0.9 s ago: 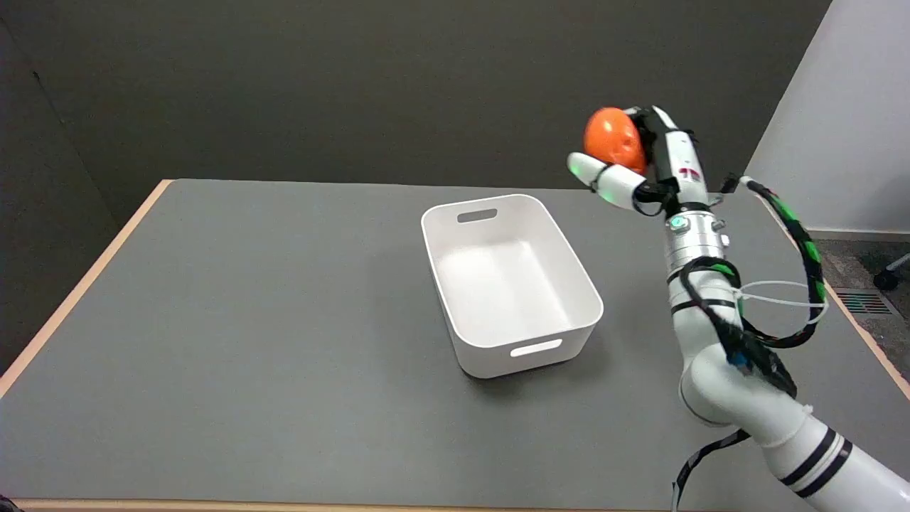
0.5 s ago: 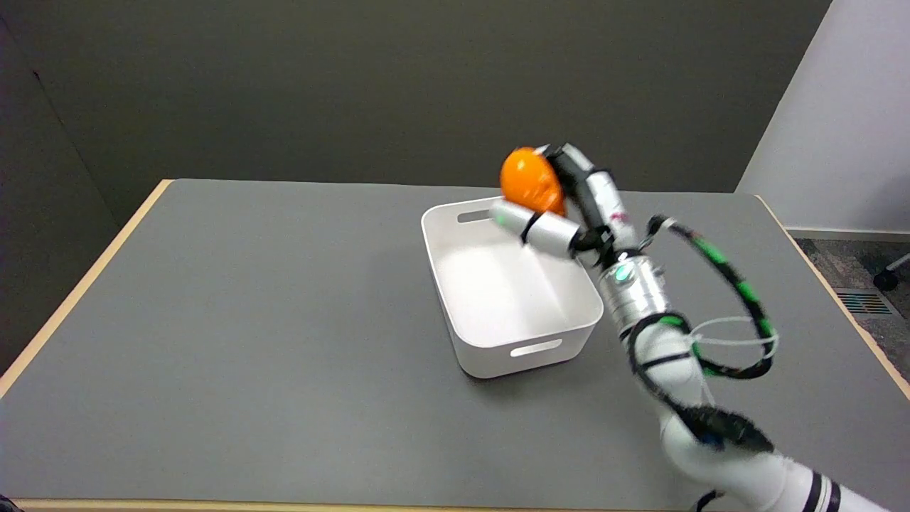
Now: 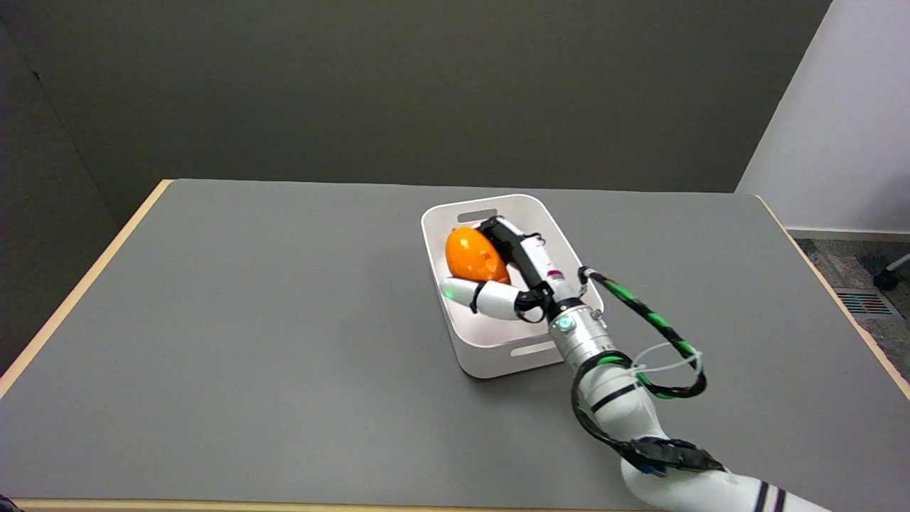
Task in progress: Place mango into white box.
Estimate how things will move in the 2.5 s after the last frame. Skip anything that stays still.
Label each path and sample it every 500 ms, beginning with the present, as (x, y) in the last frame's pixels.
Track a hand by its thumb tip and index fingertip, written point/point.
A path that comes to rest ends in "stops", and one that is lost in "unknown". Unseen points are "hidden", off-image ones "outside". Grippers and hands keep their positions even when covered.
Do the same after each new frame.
orange mango: (478, 260) (478, 249) (478, 236) (533, 296) (530, 326) (532, 327)
white five-fingered robot hand: (445, 289)/(471, 230) (446, 276)/(469, 218) (449, 260)/(466, 198) (442, 219)/(461, 144) (458, 195)/(483, 115) (571, 157)/(608, 103)

